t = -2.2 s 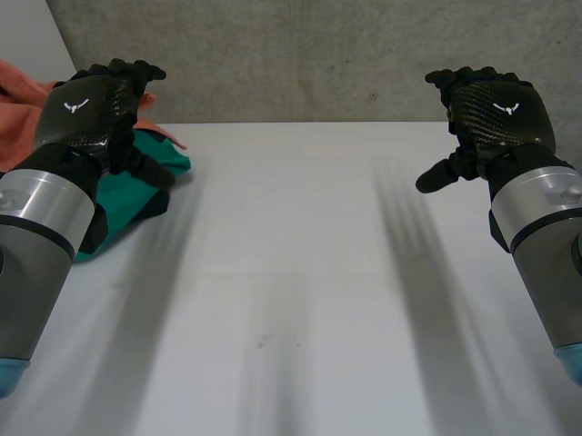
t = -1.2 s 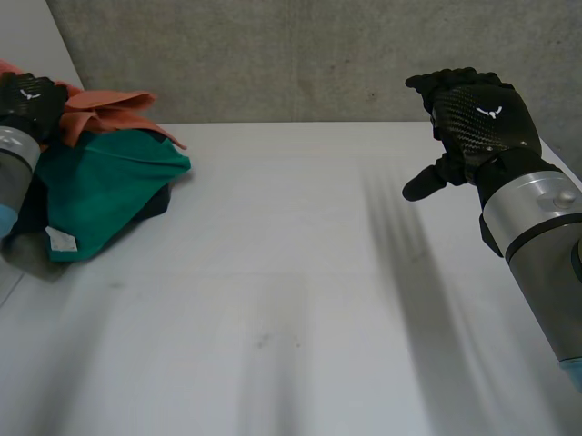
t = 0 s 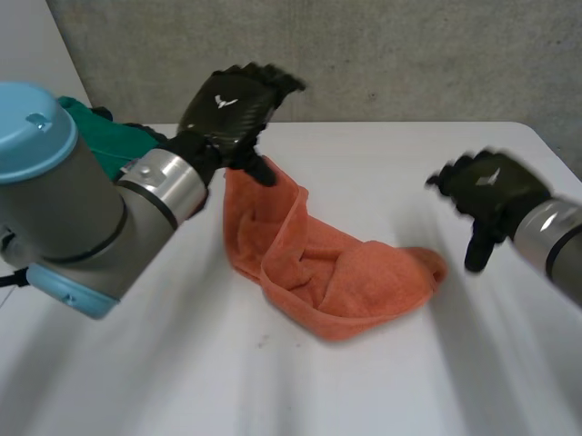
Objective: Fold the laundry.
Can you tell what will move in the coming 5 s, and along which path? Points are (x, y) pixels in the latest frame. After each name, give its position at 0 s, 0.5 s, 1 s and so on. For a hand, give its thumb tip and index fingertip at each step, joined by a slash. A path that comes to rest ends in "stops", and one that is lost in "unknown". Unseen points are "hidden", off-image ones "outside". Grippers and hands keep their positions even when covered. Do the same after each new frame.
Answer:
orange towel: (323, 263) (346, 241) (368, 218) (369, 224) (364, 241) (355, 120) (370, 172) (366, 195) (323, 183) (321, 114) (324, 89)
left robot hand: (271, 181)/(302, 86) (256, 149)/(283, 76) (242, 116)/(264, 65) (244, 146)/(260, 99) (242, 156)/(248, 136) outside (244, 220)/(261, 151) (250, 200)/(267, 155) (160, 122)/(163, 89) (139, 56)/(140, 31) (155, 60)/(159, 43)
right robot hand: (473, 267)/(429, 183) (481, 215)/(448, 151) (489, 163)/(467, 120) (493, 166)/(473, 131) (487, 189)/(469, 162) outside (452, 107)/(435, 74) (476, 34)/(454, 2) (556, 76)/(545, 43) outside outside

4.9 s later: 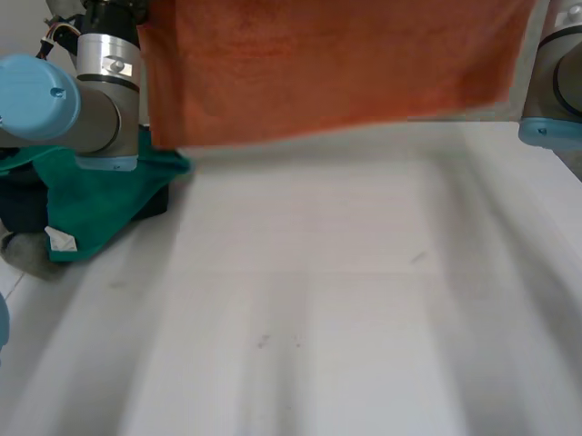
orange towel: (327, 59) (314, 197) (314, 207) (338, 169) (346, 236) (347, 251) (349, 265) (351, 275) (354, 263) (357, 251) (356, 243)
left robot hand: (145, 14)/(147, 0) (187, 231)/(198, 200) (158, 260)/(165, 227) (105, 133)/(103, 107) (160, 183)/(171, 162) (165, 222)/(184, 197) (170, 261)/(198, 232) (177, 287)/(210, 252) (190, 260)/(219, 208) (202, 233)/(228, 165) (210, 211)/(233, 129)
right robot hand: outside (494, 216)/(481, 187) (501, 232)/(488, 202) (580, 163)/(564, 125) (562, 191)/(540, 163) (562, 224)/(539, 197) (563, 256)/(538, 231) (563, 281)/(537, 256) (563, 273)/(541, 248) (564, 266)/(545, 239) (533, 258)/(517, 230)

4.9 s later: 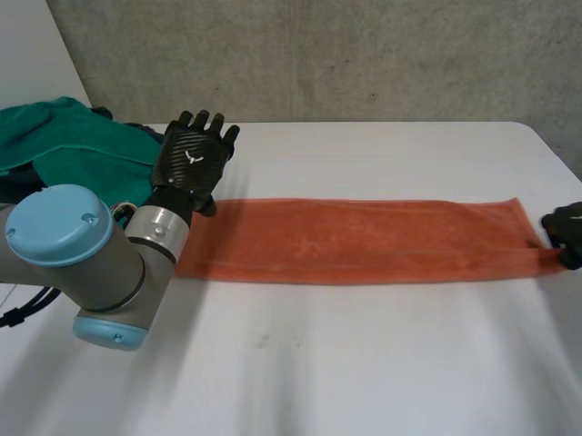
orange towel: (359, 242) (345, 247) (331, 252) (331, 252) (335, 252) (325, 257) (322, 260) (322, 259) (326, 256) (339, 246) (470, 187)
left robot hand: (212, 212)/(235, 130) (201, 210)/(224, 125) (191, 208)/(214, 120) (301, 241)/(333, 165) (240, 234)/(250, 183) (218, 218)/(229, 139) (247, 242)/(258, 160) (293, 261)/(316, 183) (309, 213)/(355, 122) (316, 222)/(372, 129) (324, 209)/(384, 111)
right robot hand: (564, 260)/(547, 233) (412, 250)/(396, 222) (259, 241)/(246, 211) (417, 299)/(387, 236) (438, 283)/(416, 247) (346, 286)/(302, 234) (349, 267)/(313, 195) (367, 285)/(350, 215) (385, 270)/(376, 203) (383, 242)/(377, 200) (507, 173)/(513, 143)

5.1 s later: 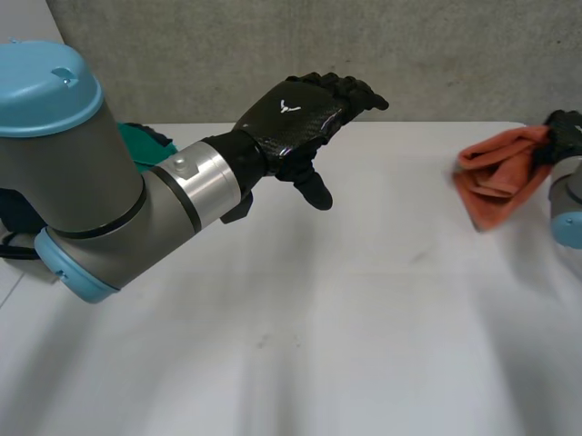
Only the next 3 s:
orange towel: (502, 173) (543, 189) (548, 193) (553, 198) stops
green towel: (91, 167) (91, 167) (90, 167) (89, 166) (139, 169) (316, 263) (309, 261)
left robot hand: (326, 205)/(386, 106) (338, 211)/(400, 110) (226, 190)/(265, 119) (114, 168)/(130, 128) (137, 130)/(149, 91) (298, 245)/(324, 181) (216, 243)/(243, 169)
right robot hand: (538, 157)/(547, 129) outside outside (468, 260)/(426, 179) (476, 255)/(439, 172) (482, 255)/(454, 173) (455, 310)/(428, 252)

